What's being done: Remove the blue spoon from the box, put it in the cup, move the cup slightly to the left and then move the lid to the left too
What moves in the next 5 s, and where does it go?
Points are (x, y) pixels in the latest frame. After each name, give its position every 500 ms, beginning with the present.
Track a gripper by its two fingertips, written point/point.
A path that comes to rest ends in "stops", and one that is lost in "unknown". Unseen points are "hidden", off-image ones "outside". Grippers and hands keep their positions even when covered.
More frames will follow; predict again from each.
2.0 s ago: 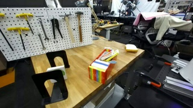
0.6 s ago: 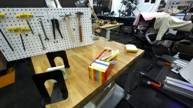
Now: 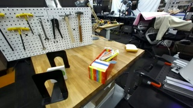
gripper: (135, 8)/(134, 10) (135, 8)/(134, 9) (121, 25)/(124, 28) (108, 39)/(112, 45) (108, 40)/(112, 46) (108, 54)/(109, 61) (105, 52)/(108, 59) (105, 52)/(108, 59) (104, 52)/(108, 59) (104, 50)/(108, 56) (104, 49)/(107, 56)

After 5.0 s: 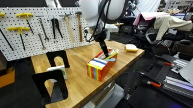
blue spoon: (108, 60) (108, 60) (108, 60) (108, 60) (108, 60) (108, 60) (107, 59) (103, 53) (101, 45) (103, 39) (106, 36)
gripper: (104, 49)/(107, 56) (104, 51)/(107, 58) (105, 53)/(107, 60) (107, 56)/(109, 61) (108, 57)/(109, 61) (108, 59)/(109, 62) (109, 60)/(109, 61) (107, 54)/(107, 55) (103, 42)/(103, 43) (107, 38)/(107, 39) (109, 37)/(108, 38)

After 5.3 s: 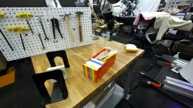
blue spoon: (109, 34) (110, 35) (112, 35) (114, 35) (113, 38) (113, 39) (109, 45) stops
gripper: (111, 35)/(111, 35) (117, 33)/(117, 33) (117, 33)/(117, 33) (117, 35)/(116, 35) (115, 38)/(115, 38) (115, 39)/(114, 39) (116, 38)/(113, 40) (114, 32)/(108, 35) (113, 24)/(107, 27) (114, 26)/(107, 30) (111, 33)/(105, 37)

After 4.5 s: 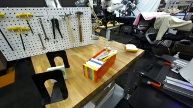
blue spoon: (109, 45) (109, 45) (109, 45) (109, 45) (109, 45) (109, 45) (108, 44) (103, 42) (95, 44) (89, 49) (89, 53)
clear cup: (108, 50) (108, 50) (108, 50) (108, 50) (108, 50) (108, 50) (107, 49) (102, 47) (94, 49) (88, 56) (87, 60)
gripper: (114, 26)/(107, 29) (112, 33)/(105, 37) (112, 34)/(107, 38) (114, 36)/(108, 39) (113, 39)/(107, 42) (113, 41)/(109, 43) (110, 42)/(110, 42) (107, 40)/(107, 40) (99, 41)/(98, 42) (91, 47)/(91, 47) (92, 47)/(90, 48)

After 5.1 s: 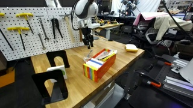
gripper: (92, 47)/(90, 49) (93, 46)/(89, 49) (98, 40)/(93, 43) (108, 44)/(102, 48) (118, 48)/(110, 51) (119, 49)/(111, 52) (119, 49)/(111, 53) (118, 49)/(111, 53) (117, 48)/(110, 52) stops

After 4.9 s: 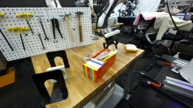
round whitish lid: (113, 52) (113, 52) (113, 52) (113, 52) (113, 52) (113, 52) (113, 52) (113, 52) (113, 52) (111, 51) (105, 49)
gripper: (117, 49)/(109, 52) (116, 49)/(109, 52) (114, 48)/(107, 51) (114, 46)/(107, 49) (119, 45)/(111, 48) (119, 47)/(111, 50) (118, 49)/(111, 52) (115, 50)/(111, 52) (114, 50)/(112, 51) (112, 50)/(110, 51) (107, 47)/(104, 48)

